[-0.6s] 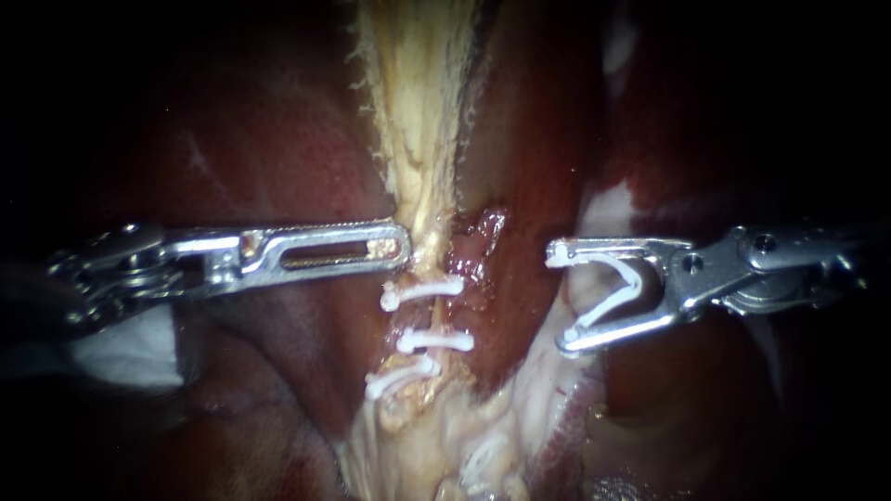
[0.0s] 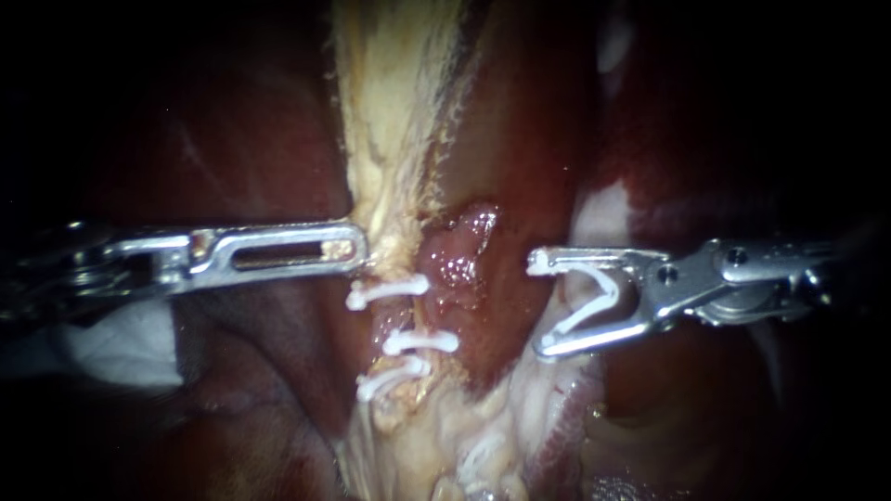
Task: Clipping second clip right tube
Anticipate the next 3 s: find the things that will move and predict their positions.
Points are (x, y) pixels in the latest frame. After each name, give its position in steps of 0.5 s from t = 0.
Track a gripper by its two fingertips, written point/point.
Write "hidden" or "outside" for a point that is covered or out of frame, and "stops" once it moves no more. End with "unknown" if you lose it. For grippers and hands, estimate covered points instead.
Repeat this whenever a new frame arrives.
white surgical clip: (578, 298) (492, 321) (425, 333) (402, 342) (383, 365) (381, 359) (380, 355)
yellowish gallbladder tissue: (398, 132) (381, 135) stops
left gripper: (363, 241)/(365, 253) (327, 243)/(329, 256) stops
right gripper: (530, 260)/(537, 351) (449, 290)/(454, 368) (395, 301)/(386, 376) (368, 310)/(366, 385) (343, 340)/(338, 408) (343, 348)/(343, 383) (343, 354)/(345, 367)

